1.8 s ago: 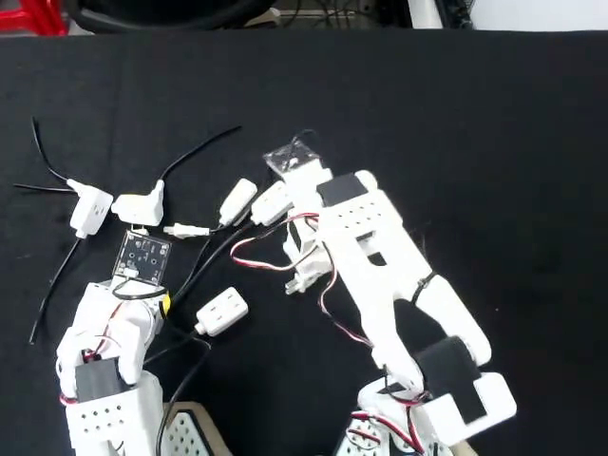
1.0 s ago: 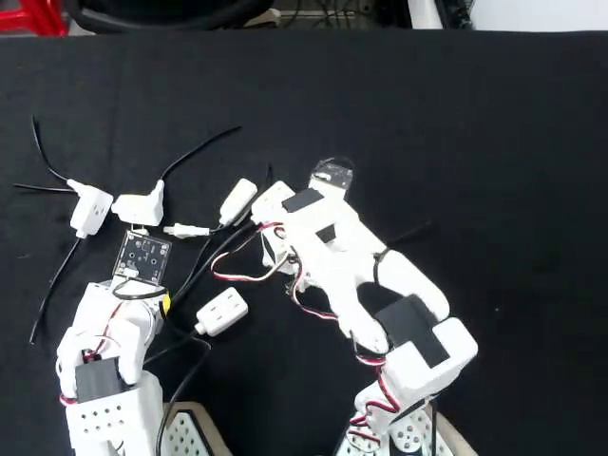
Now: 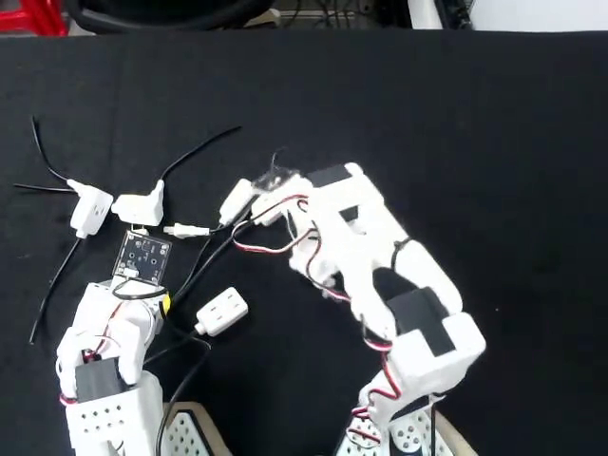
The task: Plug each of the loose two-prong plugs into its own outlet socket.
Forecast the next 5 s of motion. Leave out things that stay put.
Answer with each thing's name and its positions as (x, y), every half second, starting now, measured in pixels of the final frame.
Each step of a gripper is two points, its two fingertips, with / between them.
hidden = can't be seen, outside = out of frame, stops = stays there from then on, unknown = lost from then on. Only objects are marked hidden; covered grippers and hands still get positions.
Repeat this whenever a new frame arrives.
white two-prong plug with black cord: (321, 278) (328, 285) (334, 291) hidden (247, 194) (240, 228) (238, 244) (238, 242) hidden hidden hidden
left gripper: (144, 293)/(165, 298) (146, 294)/(166, 300) (147, 294)/(166, 301) (152, 296)/(171, 303) (173, 296)/(194, 307) (204, 248)/(239, 269) (210, 220)/(249, 252) (180, 232)/(213, 253) (124, 290)/(151, 296) (114, 298)/(131, 301) (114, 298)/(131, 301)
right gripper: (315, 282)/(328, 273) (322, 288)/(335, 279) (329, 294)/(342, 285) (304, 224)/(318, 217) (241, 199)/(256, 189) (229, 229)/(249, 218) (227, 245)/(249, 234) (230, 257)/(244, 241) (232, 287)/(244, 275) (227, 305)/(240, 294) (226, 305)/(240, 295)

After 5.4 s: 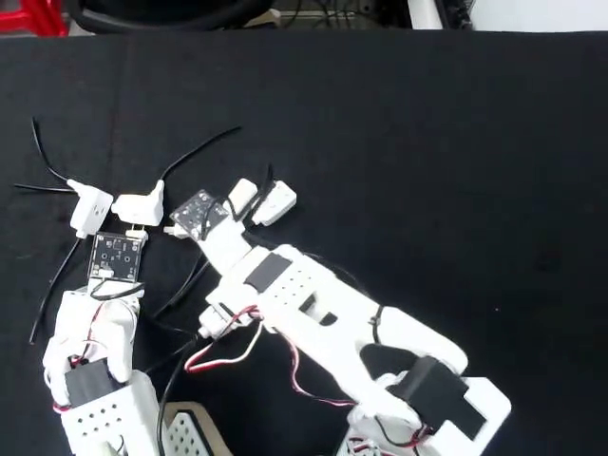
white outlet socket with black cord: (224, 314) (225, 314) (226, 313) (227, 313) hidden hidden hidden hidden (108, 249) (107, 243) (106, 242)
left gripper: (114, 298)/(131, 301) (144, 302)/(163, 311) (174, 306)/(196, 320) (203, 310)/(228, 330) (217, 314)/(244, 334) (185, 282)/(214, 294) (155, 260)/(187, 269) (126, 245)/(161, 253) (101, 231)/(141, 238) (176, 198)/(214, 201) (196, 176)/(232, 177)
right gripper: (222, 306)/(237, 295) (276, 275)/(293, 267) (331, 245)/(349, 238) (385, 215)/(405, 210) (383, 213)/(403, 209) (382, 211)/(403, 207) (365, 216)/(385, 210) (337, 226)/(356, 218) (307, 234)/(325, 223) (359, 218)/(380, 211) (374, 214)/(395, 208)

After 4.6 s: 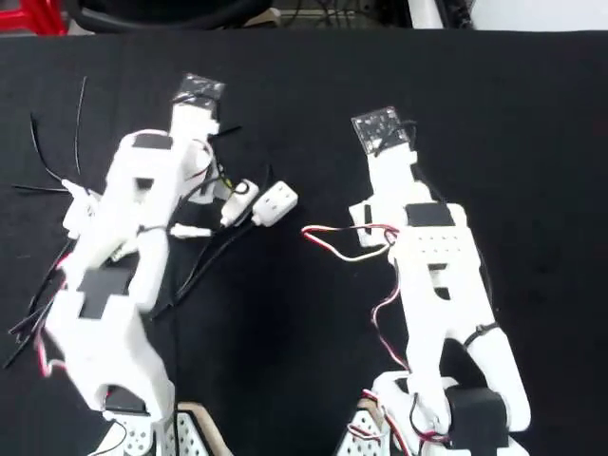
white outlet socket with black cord: (239, 202) (239, 202) (239, 202) (239, 202) (239, 202) hidden hidden hidden hidden hidden (261, 323)
left gripper: (195, 190)/(232, 193) (196, 172)/(232, 173) (205, 180)/(238, 184) (214, 188)/(244, 196) (223, 196)/(250, 207) (212, 195)/(238, 205) (200, 194)/(226, 203) (189, 193)/(215, 200) (196, 228)/(223, 236) (233, 303)/(258, 319) (241, 313)/(273, 339)
right gripper: (374, 214)/(395, 208) (374, 214)/(395, 208) (374, 214)/(395, 208) (374, 214)/(395, 208) (374, 214)/(395, 208) (374, 214)/(395, 208) (374, 214)/(395, 208) (374, 214)/(395, 208) (374, 214)/(395, 208) (386, 212)/(407, 207) (388, 212)/(409, 207)

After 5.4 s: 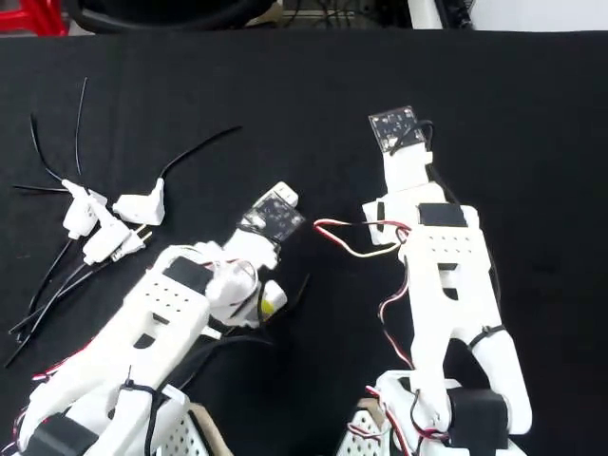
white outlet socket with black cord: (263, 304) (254, 297) (247, 294) (247, 294) (247, 294) (247, 294) (246, 294) (252, 292) stops
white two-prong plug with black cord: (199, 327) (197, 327) (197, 327) (197, 327) (197, 328) (197, 329) (199, 329) (277, 317) (285, 305) (293, 293) (296, 288)
left gripper: (233, 293)/(271, 311) (218, 279)/(258, 295) (183, 265)/(229, 276) (141, 282)/(187, 292) (150, 291)/(186, 302) (160, 299)/(184, 312) stops
right gripper: (388, 212)/(409, 207) (388, 212)/(409, 207) (371, 220)/(393, 215) (304, 258)/(328, 251) (297, 274)/(319, 272) (290, 291)/(310, 294) (298, 284)/(308, 287) (353, 230)/(363, 232) (342, 242)/(354, 242) (331, 254)/(345, 252) (327, 260)/(342, 259)

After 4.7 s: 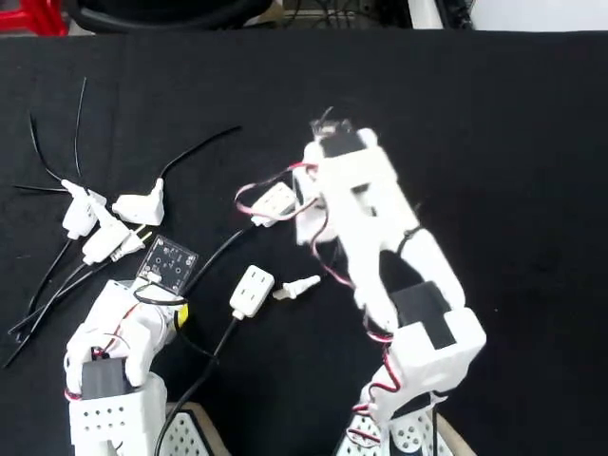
white two-prong plug with black cord: (296, 288) (296, 287) (296, 287) (297, 287) (298, 288) (298, 288) (299, 287) (308, 288) (325, 269) stops
right gripper: (327, 258)/(342, 256) (326, 261)/(343, 260) (326, 263)/(344, 264) (329, 265)/(346, 265) (333, 266)/(349, 267) (336, 270)/(349, 271) (340, 264)/(349, 266) (339, 248)/(348, 247) (327, 214)/(339, 211) (328, 232)/(349, 228) (324, 246)/(345, 245)

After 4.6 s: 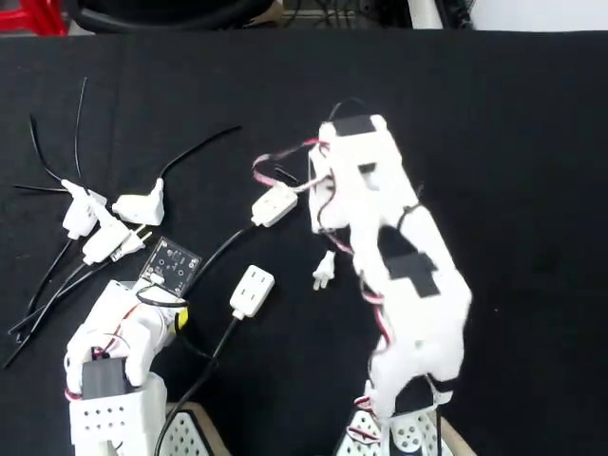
white two-prong plug with black cord: (325, 269) (325, 269) (325, 269) hidden hidden hidden hidden (258, 265) (257, 274) (259, 279) hidden
left gripper: (161, 302)/(184, 315) (161, 302)/(184, 315) (161, 302)/(184, 315) (161, 302)/(184, 315) (161, 302)/(184, 315) (180, 281)/(207, 302) (202, 255)/(236, 285) (204, 235)/(249, 262) (187, 228)/(241, 245) (182, 230)/(237, 243) (164, 255)/(215, 272)
right gripper: (329, 236)/(351, 232) (323, 249)/(344, 248) (317, 262)/(336, 264) (301, 251)/(319, 251) (283, 233)/(299, 230) (266, 238)/(283, 232) (249, 248)/(268, 240) (237, 256)/(257, 248) (233, 261)/(249, 254) (230, 264)/(245, 256) (240, 268)/(253, 259)

